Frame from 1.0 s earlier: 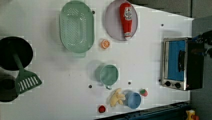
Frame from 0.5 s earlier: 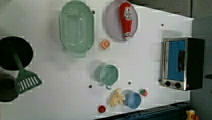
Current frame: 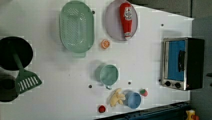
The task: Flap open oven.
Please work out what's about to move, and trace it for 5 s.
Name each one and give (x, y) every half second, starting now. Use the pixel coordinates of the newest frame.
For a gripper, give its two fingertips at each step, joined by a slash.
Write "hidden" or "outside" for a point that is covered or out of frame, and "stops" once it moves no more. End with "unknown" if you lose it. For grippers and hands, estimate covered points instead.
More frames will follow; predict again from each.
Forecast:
blue oven door with black handle: (176, 61) (176, 61) (176, 61) (176, 61) (176, 61) (176, 61) (176, 61) (176, 61) (174, 61) (170, 61) (163, 61)
robot gripper: (206, 75)/(210, 85) (197, 79)/(198, 82) (195, 71)/(196, 73) (197, 65)/(197, 67) (192, 63)/(192, 65) (184, 63)/(184, 65) (181, 62)/(181, 64) (181, 62)/(181, 64) (175, 61)/(175, 63) (166, 59)/(166, 61) (155, 60)/(155, 62)

